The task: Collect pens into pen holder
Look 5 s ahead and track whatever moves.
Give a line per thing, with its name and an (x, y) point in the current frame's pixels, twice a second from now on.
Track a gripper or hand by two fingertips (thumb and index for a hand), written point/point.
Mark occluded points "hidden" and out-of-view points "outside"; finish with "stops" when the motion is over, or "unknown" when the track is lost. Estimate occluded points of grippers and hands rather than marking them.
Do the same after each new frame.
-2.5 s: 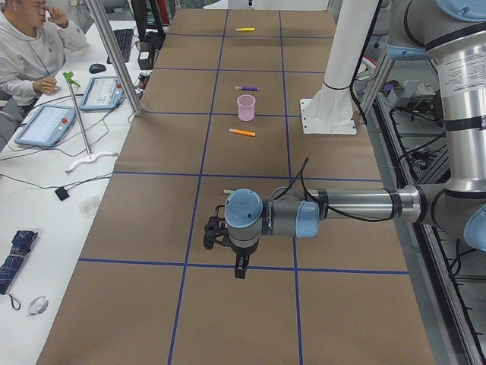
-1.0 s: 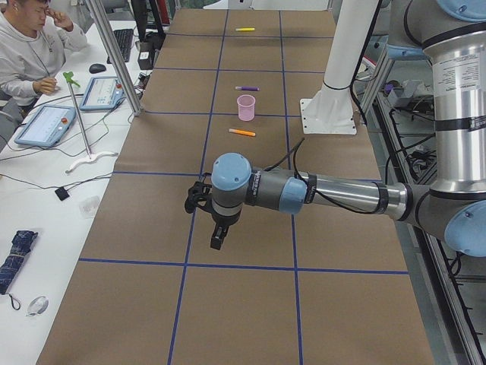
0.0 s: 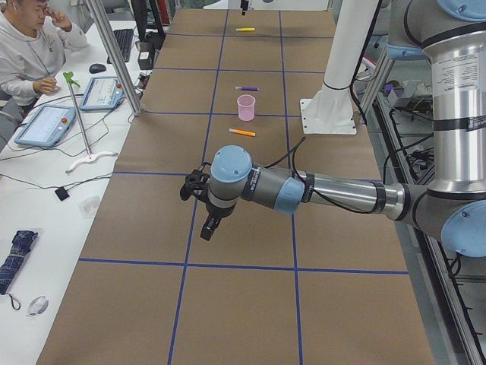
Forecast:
yellow pen: (245, 30) (245, 30) (245, 30) (245, 30) (244, 29) (239, 27) (233, 24) (228, 24) (224, 35) (220, 46) (231, 69)
human hand on the right: (51, 19)/(44, 9) (51, 17)/(45, 8) (51, 15)/(46, 7) (51, 16)/(47, 9) (52, 16)/(48, 10) (52, 16)/(48, 10) (52, 16)/(48, 10) (51, 16)/(49, 10) (50, 16)/(49, 8) (49, 15)/(49, 7) (44, 9)/(39, 2)
robot's left gripper: (208, 236)/(221, 212) (207, 235)/(221, 212) (207, 235)/(220, 212) (208, 236)/(221, 212) (208, 236)/(221, 212) (207, 236)/(221, 212) (207, 236)/(221, 212) (203, 230)/(219, 208) (201, 209)/(220, 190) (203, 195)/(221, 178) (206, 186)/(224, 170)
robot's right gripper: (243, 15)/(241, 9) (241, 25)/(240, 18) (241, 28)/(240, 23) (243, 30)/(242, 25) (244, 32)/(242, 28) (244, 32)/(243, 30) (239, 30)/(238, 29) (226, 25)/(226, 24) (218, 33)/(217, 33) (218, 47)/(217, 46) (229, 69)/(228, 69)

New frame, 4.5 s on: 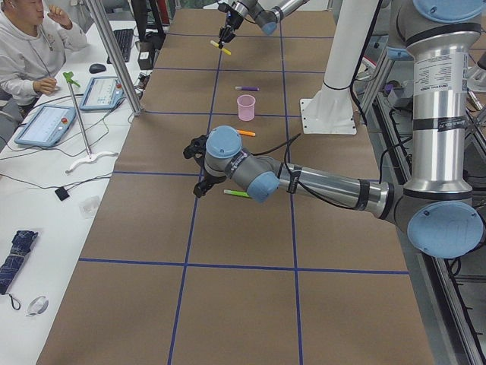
yellow pen: (220, 47) (232, 71) (239, 88) (245, 105) stops
human hand on the left: (55, 81)/(57, 87) (55, 81)/(57, 87) (55, 81)/(57, 87) (55, 81)/(57, 87) (54, 80)/(56, 86) (52, 73)/(54, 79) (45, 51)/(49, 58) (36, 38)/(41, 42) (25, 36)/(31, 35) (13, 34)/(21, 28) (12, 34)/(21, 27)
human hand on the right: (49, 15)/(49, 7) (44, 8)/(38, 1) (43, 8)/(38, 1) (43, 8)/(38, 2) (64, 14)/(63, 7) (74, 27)/(76, 22) (59, 52)/(62, 54) (50, 67)/(53, 74) stops
robot's left gripper: (203, 194)/(222, 177) (206, 186)/(224, 170) (208, 186)/(225, 170) (208, 187)/(225, 171) (209, 192)/(224, 175) (216, 194)/(225, 176) (224, 199)/(231, 183) (226, 195)/(232, 184) (227, 196)/(231, 188) stops
robot's right gripper: (219, 48)/(217, 47) (230, 71)/(228, 70) (236, 85)/(235, 84) (242, 89)/(238, 86) (238, 85)/(231, 79) (219, 71)/(216, 65) (215, 47)/(213, 40) (218, 32)/(215, 26) stops

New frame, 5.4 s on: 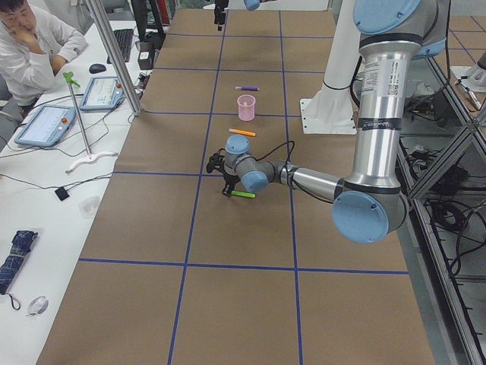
green pen: (239, 193) (239, 193) (239, 193) (238, 192) (237, 150) (235, 107) (236, 89) (240, 95) (243, 101) (245, 105) (246, 106)
robot's left gripper: (228, 196)/(232, 189) (229, 197)/(233, 190) (231, 197)/(234, 190) (232, 193)/(233, 190) (224, 161)/(226, 158) (224, 106)/(226, 104) (231, 75)/(234, 73) (234, 81)/(237, 79) (240, 83)/(243, 81) (236, 87)/(249, 78) (234, 91)/(248, 81)

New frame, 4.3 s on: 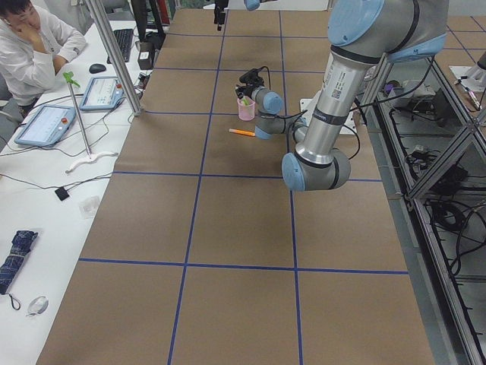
human hand on the left: (15, 31)/(23, 24) (15, 31)/(23, 23) (15, 31)/(23, 23) (15, 30)/(23, 23) (15, 30)/(23, 23) (16, 30)/(23, 23) (17, 30)/(24, 22) (22, 28)/(28, 19) (27, 25)/(33, 16) (26, 25)/(31, 16) (20, 28)/(24, 20)
robot's left gripper: (239, 85)/(246, 80) (235, 89)/(249, 79) (232, 93)/(246, 83) (226, 105)/(238, 93) (224, 115)/(235, 101) stops
robot's right gripper: (219, 31)/(215, 25) (217, 31)/(215, 25) (215, 40)/(214, 35) (220, 53)/(221, 47) (231, 71)/(233, 63) (242, 82)/(243, 73) (246, 86)/(247, 77) (244, 89)/(245, 80) (244, 89)/(244, 84) stops

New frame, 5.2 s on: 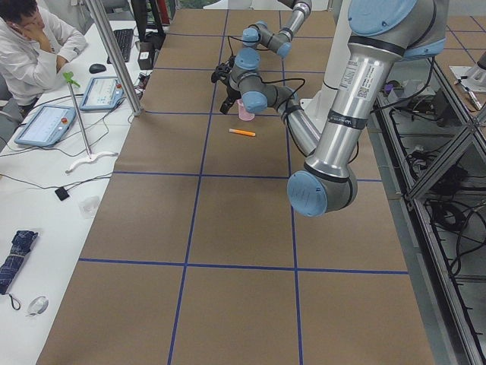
robot's left gripper: (224, 113)/(235, 99) (224, 113)/(235, 100) (225, 114)/(236, 101) (224, 117)/(235, 103) (224, 118)/(235, 104) (224, 118)/(235, 104) (225, 117)/(235, 104) (226, 120)/(236, 106) (232, 128)/(241, 114) (236, 129)/(245, 117) (237, 131)/(242, 124)
robot's right gripper: (246, 91)/(246, 87) (246, 90)/(246, 88) (236, 81)/(236, 80) (226, 72)/(227, 71) (232, 78)/(232, 76) (239, 88)/(239, 86) (241, 91)/(241, 87) (238, 87)/(239, 78) (224, 70)/(226, 61) (217, 49)/(217, 41) (217, 45)/(216, 37)

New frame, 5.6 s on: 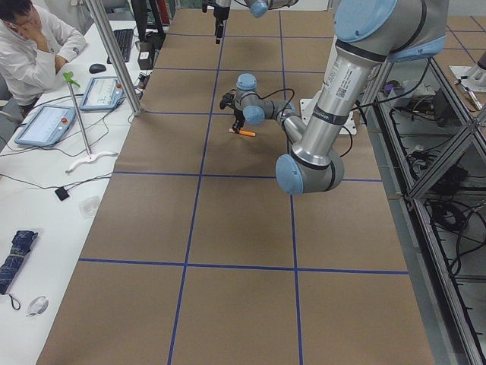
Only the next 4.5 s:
orange pen: (242, 132) (242, 132) (241, 128) (238, 120) (237, 112) (238, 104) (239, 96) (240, 92) (241, 95) (242, 97)
robot's left gripper: (237, 133)/(241, 127) (238, 134)/(241, 127) (240, 132)/(242, 129) (239, 129)/(240, 127) (232, 100)/(234, 98) (230, 88)/(232, 85) (234, 90)/(236, 88) (237, 92)/(239, 89) (235, 95)/(242, 87) (235, 94)/(244, 83)

